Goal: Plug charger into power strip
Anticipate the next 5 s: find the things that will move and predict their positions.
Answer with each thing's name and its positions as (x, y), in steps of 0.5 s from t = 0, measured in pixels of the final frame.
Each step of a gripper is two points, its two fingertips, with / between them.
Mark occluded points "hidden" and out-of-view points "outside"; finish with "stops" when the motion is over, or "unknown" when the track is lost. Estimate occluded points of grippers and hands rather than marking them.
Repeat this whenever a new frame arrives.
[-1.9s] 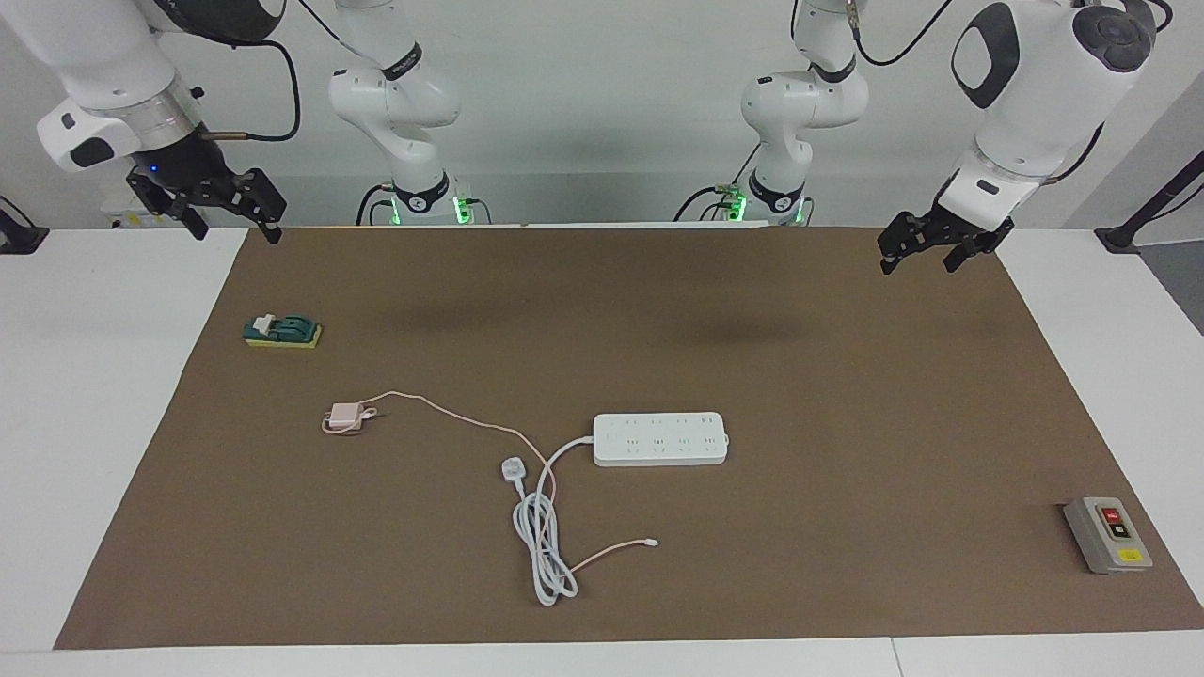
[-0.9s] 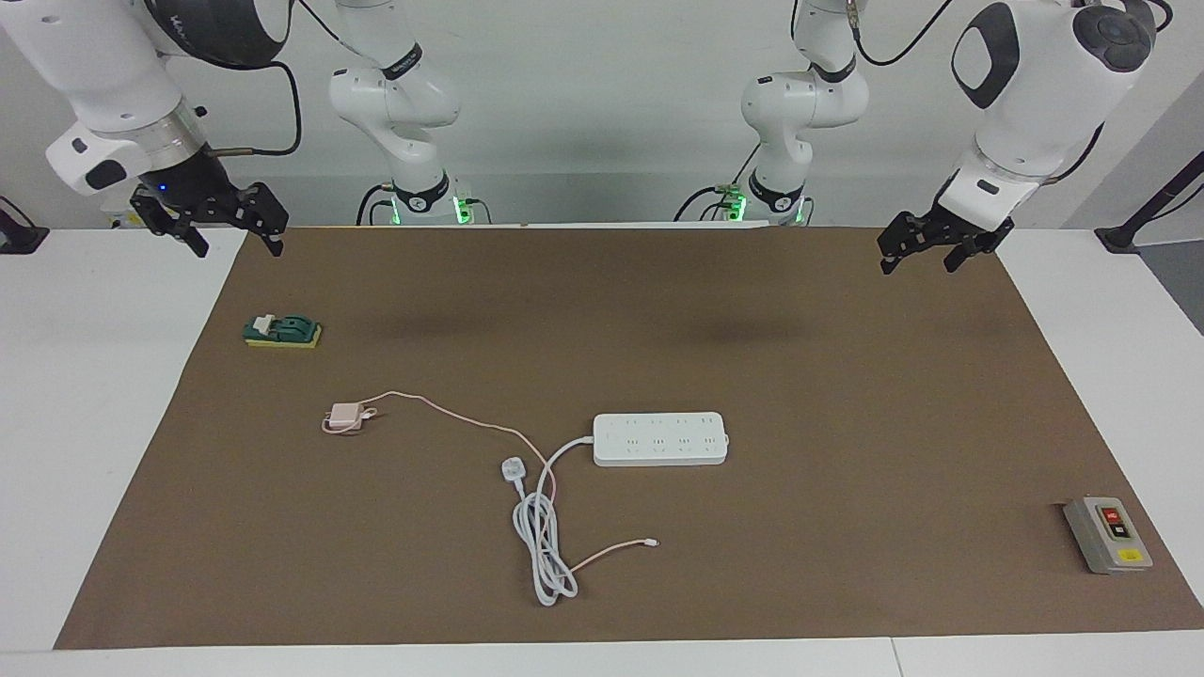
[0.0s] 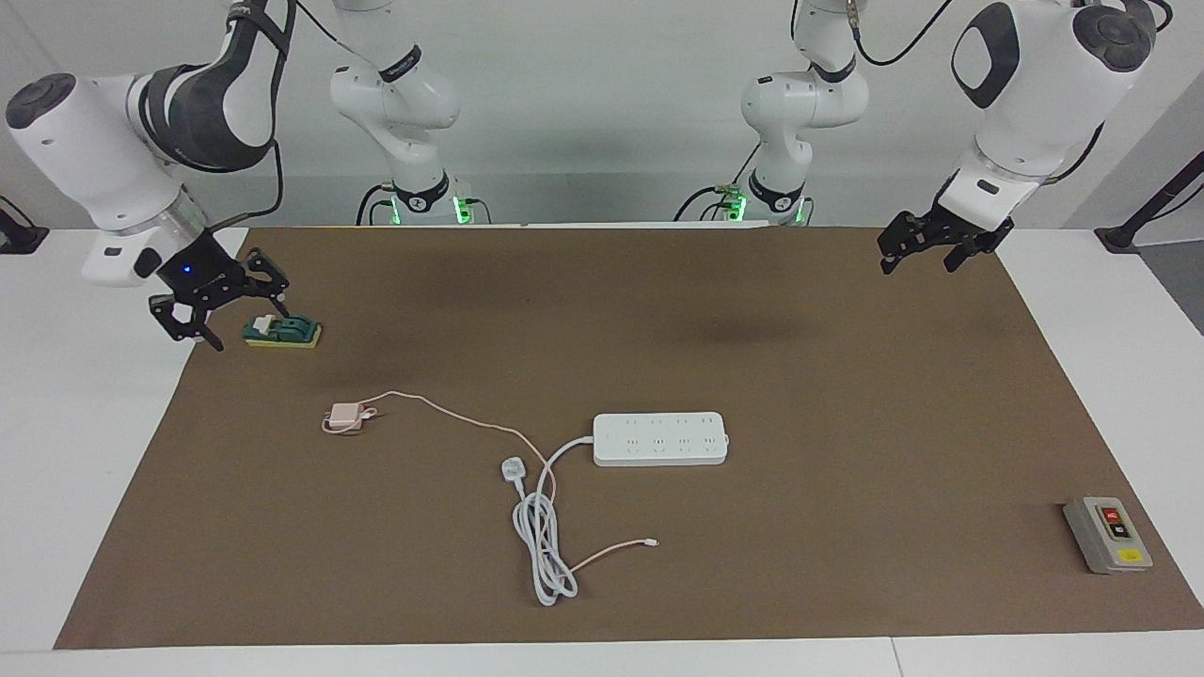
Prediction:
robot's right gripper: (222, 346)/(283, 315) (255, 390)/(303, 347) (294, 415)/(332, 370) (305, 431)/(339, 386) (319, 435)/(348, 391) (338, 431)/(360, 387) (336, 431)/(357, 389) (337, 433)/(357, 392) (338, 434)/(358, 398) (343, 433)/(359, 402) (346, 430)/(357, 409)

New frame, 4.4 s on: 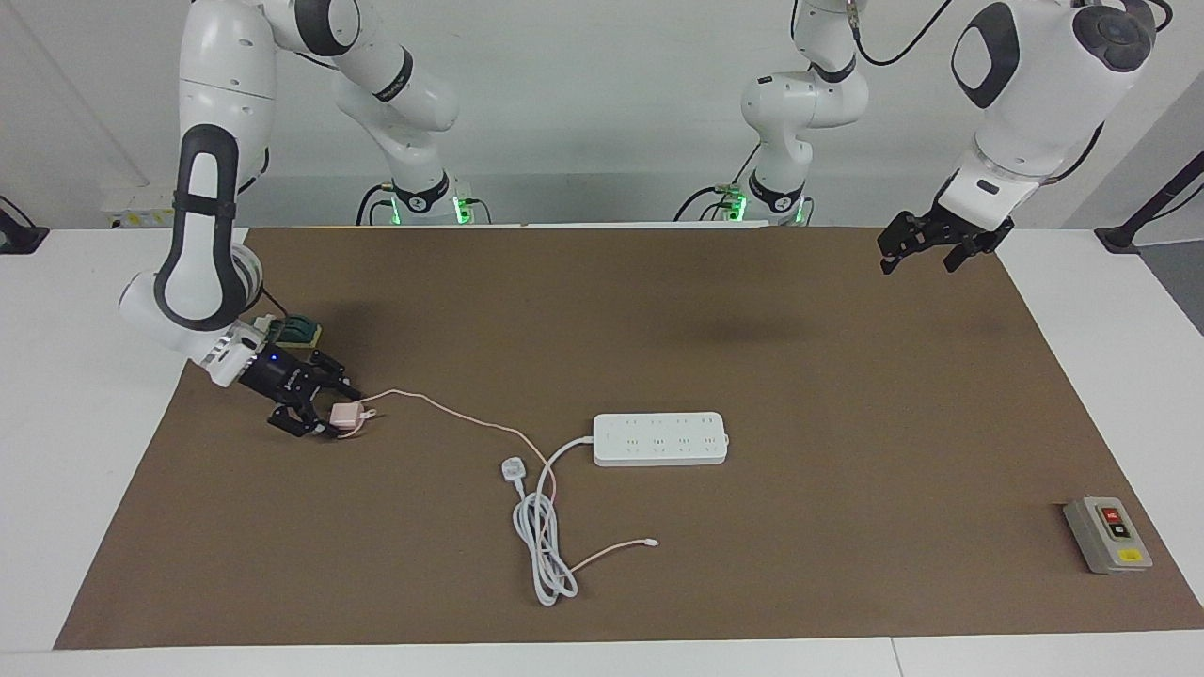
pink charger with cable: (346, 416) (347, 417) (351, 418) (363, 417) (393, 398) (439, 356) (500, 317) (563, 290) (591, 287) (621, 300) (653, 311)
robot's left gripper: (890, 267)/(949, 264) (890, 267)/(949, 264) (890, 267)/(949, 264) (890, 267)/(949, 264) (890, 267)/(949, 264) (889, 267)/(949, 264) (884, 267)/(944, 264) (867, 272)/(919, 277) (828, 269)/(855, 290) (797, 279)/(800, 308) (743, 310)/(737, 338)
robot's right gripper: (341, 434)/(358, 400) (346, 430)/(357, 409) (343, 435)/(354, 415) (361, 434)/(369, 413) (397, 414)/(404, 391) (436, 376)/(441, 352) (497, 335)/(500, 309) (568, 302)/(574, 277) (594, 298)/(595, 276) (616, 318)/(618, 296) (651, 330)/(653, 308)

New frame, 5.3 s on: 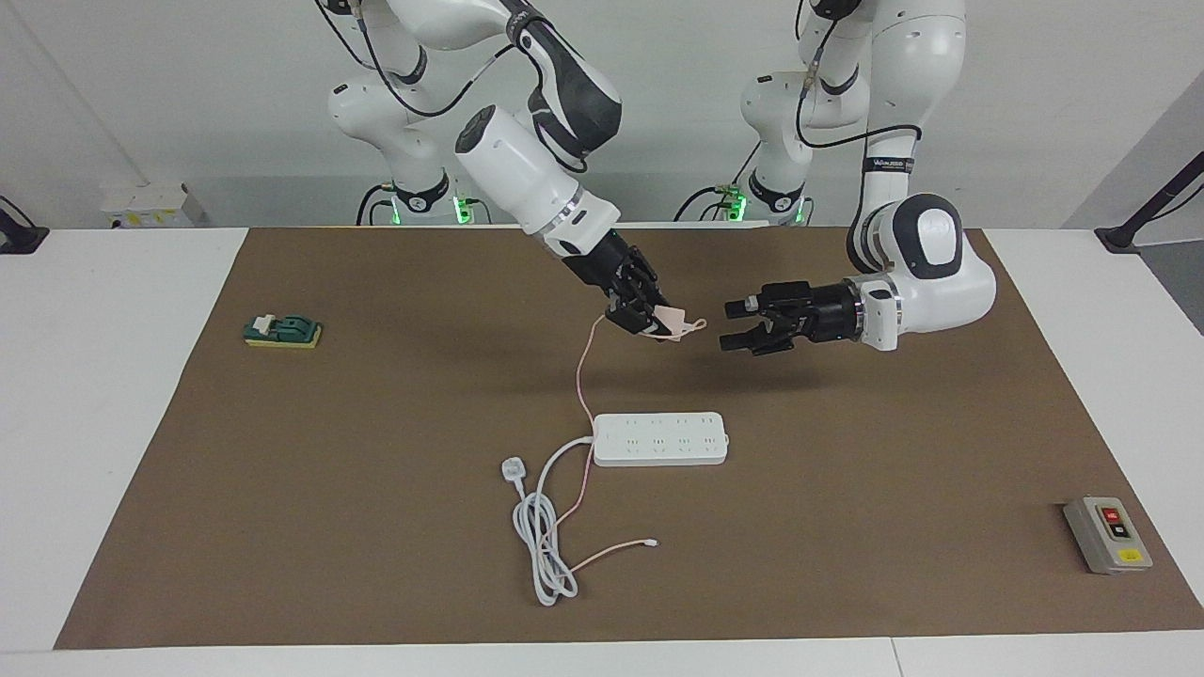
pink charger with cable: (670, 320) (674, 320) (675, 319) (675, 318) (675, 318) (675, 318) (674, 317) (669, 312) (664, 308) (659, 305) (647, 306)
robot's left gripper: (730, 313)/(725, 343) (720, 312)/(716, 342) (720, 313)/(717, 343) (718, 308)/(718, 338) (723, 307)/(722, 340) (719, 319)/(716, 351) (695, 324)/(694, 355) (692, 318)/(690, 350) (692, 319)/(690, 350) (692, 320)/(689, 350) (690, 308)/(686, 339)
robot's right gripper: (666, 336)/(668, 315) (671, 336)/(673, 315) (673, 335)/(674, 313) (673, 334)/(674, 312) (673, 333)/(673, 312) (673, 333)/(674, 312) (674, 333)/(674, 312) (667, 329)/(667, 307) (663, 323)/(661, 301) (664, 320)/(661, 299) (647, 323)/(644, 300)

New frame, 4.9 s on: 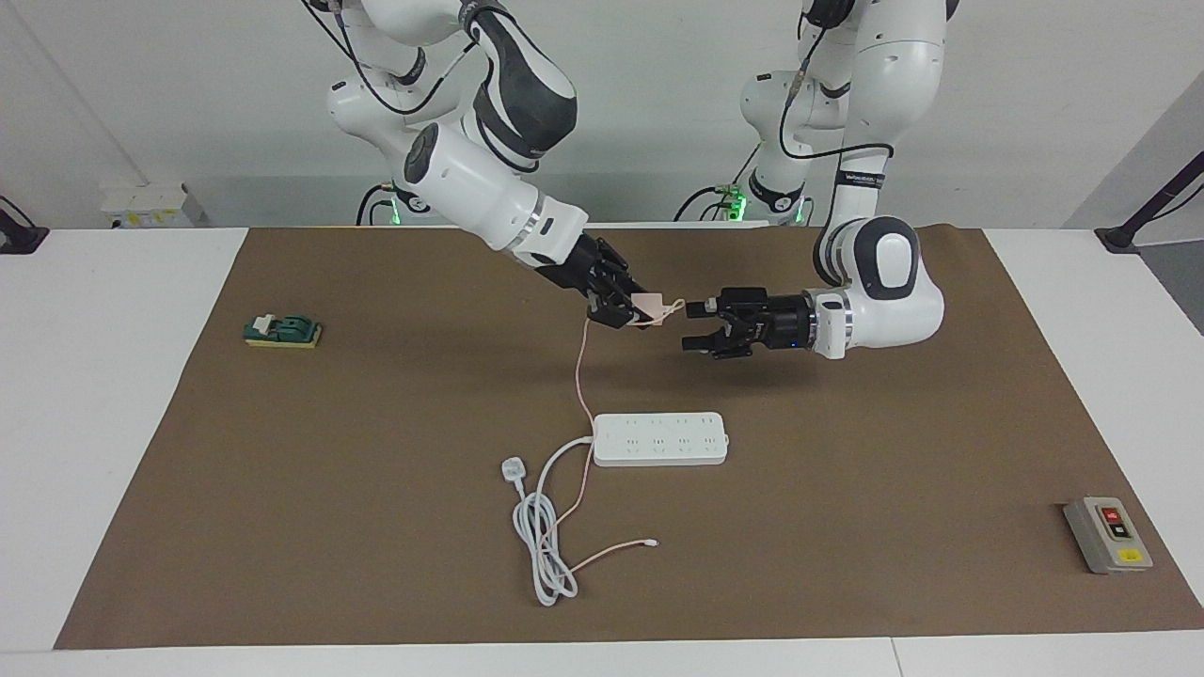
robot's left gripper: (690, 313)/(687, 344) (676, 291)/(673, 324) (663, 286)/(661, 320) (662, 284)/(660, 319) (660, 283)/(658, 320) (655, 284)/(654, 320) (648, 290)/(648, 316) stops
robot's right gripper: (648, 323)/(646, 300) (647, 322)/(644, 300) (649, 321)/(645, 299) (648, 322)/(645, 299) (645, 320)/(642, 297) (646, 318)/(643, 295) (647, 314)/(644, 291) (648, 314)/(645, 290) (648, 313)/(646, 290) (649, 313)/(646, 287) (647, 306)/(646, 259)

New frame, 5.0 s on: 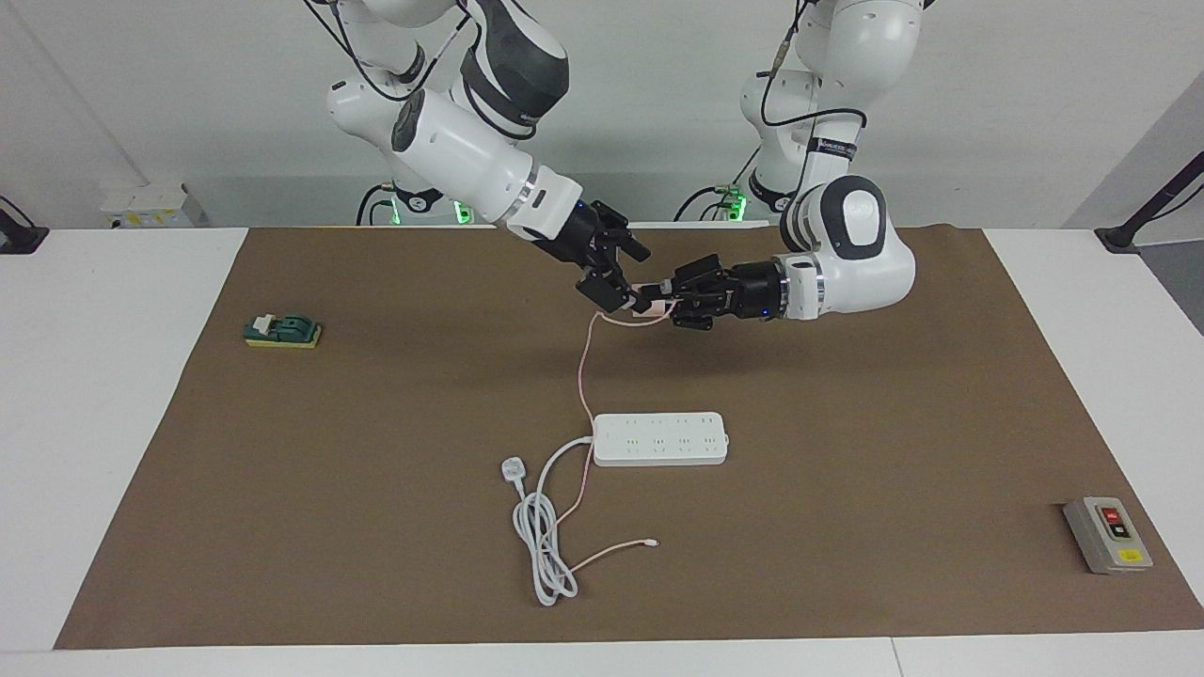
pink charger with cable: (651, 299) (688, 313) (739, 317) (794, 307) (825, 301) (838, 303) (831, 307) (927, 303) (1037, 285) (1025, 292) (915, 335)
robot's left gripper: (647, 297)/(647, 310) (687, 309)/(685, 321) (738, 321)/(741, 330) (791, 305)/(802, 309) (821, 301)/(836, 300) (841, 304)/(856, 299) (829, 312)/(837, 300) (921, 308)/(930, 296) (1045, 287)/(1054, 276) (1043, 292)/(1045, 278) (917, 345)/(911, 329)
robot's right gripper: (647, 306)/(646, 259) (646, 298)/(646, 251) (608, 273)/(615, 224) (543, 265)/(562, 212) (480, 255)/(518, 204) (386, 275)/(440, 231) (350, 273)/(410, 238) (318, 268)/(382, 246) (287, 261)/(351, 247) (267, 247)/(329, 243) (231, 237)/(298, 238)

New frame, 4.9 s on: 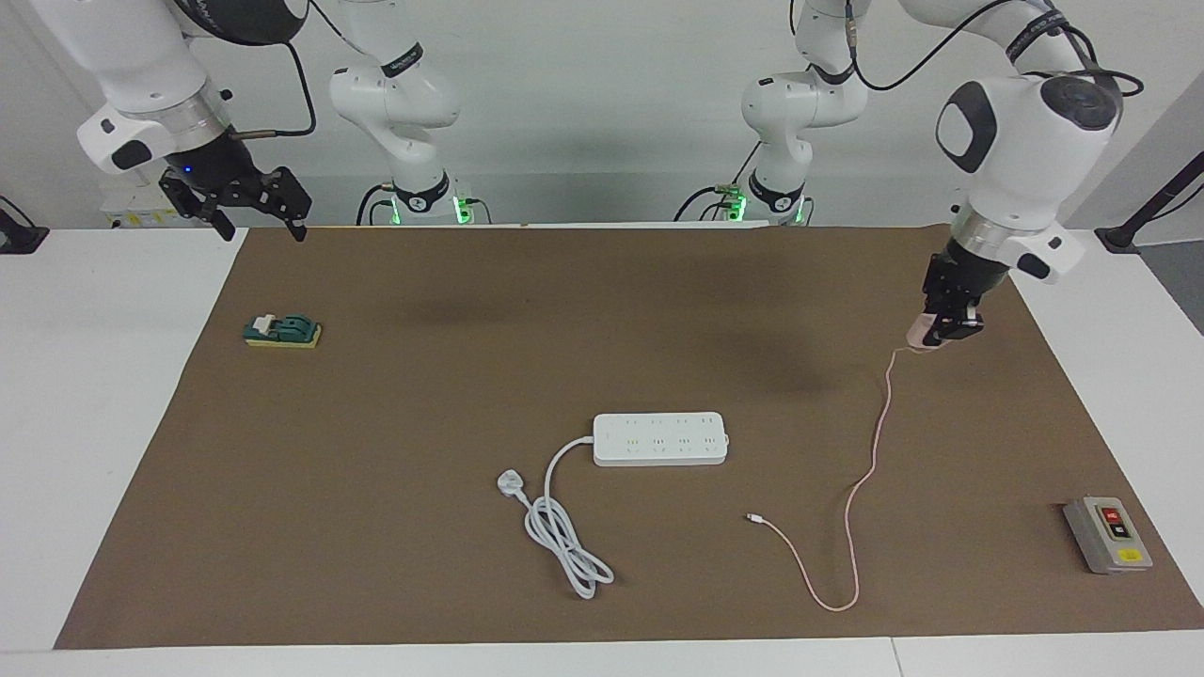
pink charger with cable: (926, 333) (823, 352) (744, 368) (730, 381) (722, 397) (718, 406) stops
robot's left gripper: (928, 342)/(923, 326) (803, 364)/(798, 348) (748, 377)/(743, 361) (736, 389)/(731, 373) (728, 405)/(725, 389) (723, 416)/(720, 400) stops

